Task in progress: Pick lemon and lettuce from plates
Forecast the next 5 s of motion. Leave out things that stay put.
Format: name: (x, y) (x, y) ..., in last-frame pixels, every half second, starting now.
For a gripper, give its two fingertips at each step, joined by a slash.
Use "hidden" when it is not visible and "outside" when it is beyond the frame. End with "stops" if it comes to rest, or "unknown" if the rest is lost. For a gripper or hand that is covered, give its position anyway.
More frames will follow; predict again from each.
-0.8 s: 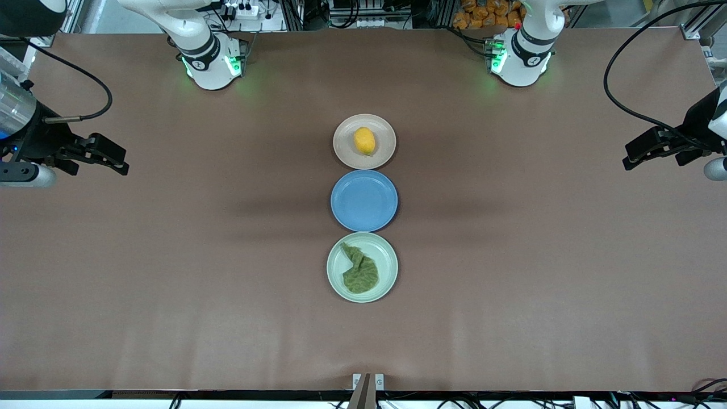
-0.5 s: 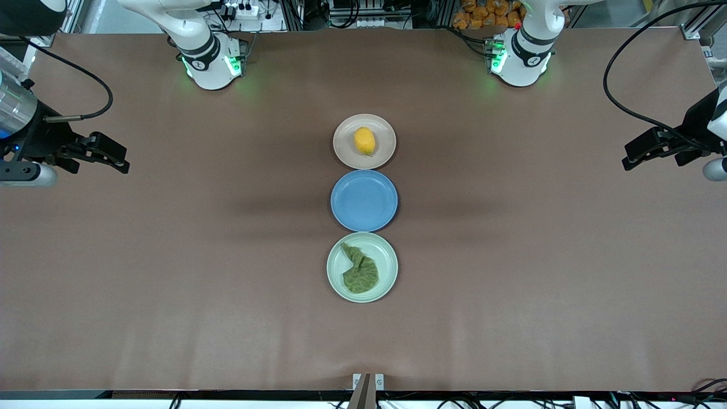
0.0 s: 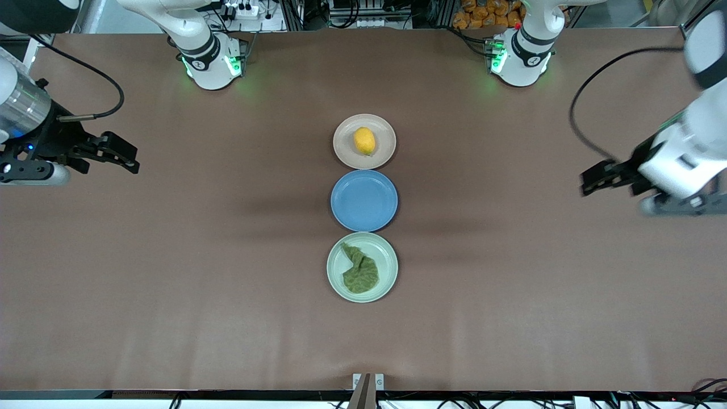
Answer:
green lettuce leaf: (360, 270) (360, 270) (360, 270) (360, 270) (360, 270) (360, 270) (360, 270) (359, 270) (362, 276) (390, 287) (469, 275)
robot's left gripper: (586, 191)/(632, 190) (487, 230)/(527, 235) (407, 240)/(442, 252) (370, 261)/(401, 276) (350, 252)/(378, 269) (344, 249)/(370, 266) (346, 253)/(366, 267) (350, 257)/(361, 264) (357, 265)/(357, 265) (385, 283)/(386, 283) (475, 270)/(475, 270)
robot's right gripper: (88, 169)/(134, 168) (114, 193)/(158, 194) (155, 212)/(196, 215) (219, 192)/(257, 192) (289, 163)/(324, 162) (319, 153)/(350, 152) (338, 149)/(366, 149) (344, 150)/(371, 151) (351, 142)/(378, 144) (355, 144)/(375, 146) (358, 146)/(378, 148)

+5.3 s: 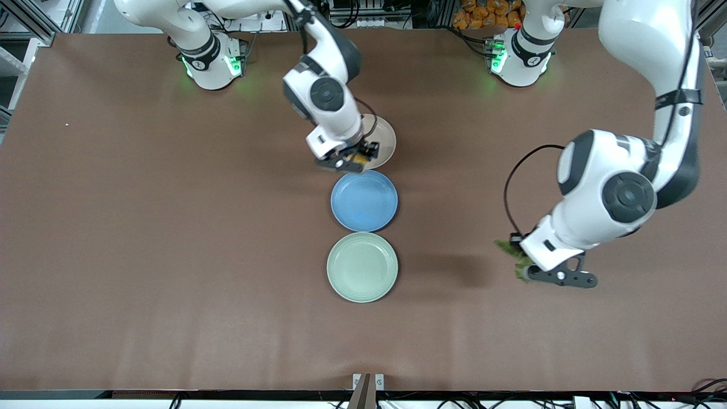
yellow lemon: (360, 155) (273, 202) (198, 221) stops
green lettuce leaf: (524, 260) (538, 241) (534, 249) stops
robot's left gripper: (524, 253)/(525, 253) (540, 235)/(541, 235) (529, 230)/(547, 231) (547, 235)/(584, 237) (590, 202)/(636, 203) (602, 171)/(650, 171) (601, 164)/(648, 163) (602, 164)/(649, 163) (612, 167)/(659, 166) (631, 168)/(679, 165) (628, 168)/(676, 165)
robot's right gripper: (348, 154)/(369, 157) (259, 208)/(282, 213) (187, 227)/(207, 232) (170, 226)/(190, 230) (181, 221)/(200, 224) (178, 216)/(205, 220) (150, 214)/(180, 219) (85, 211)/(120, 217) (35, 182)/(77, 188) (50, 160)/(94, 164) (60, 155)/(106, 157)

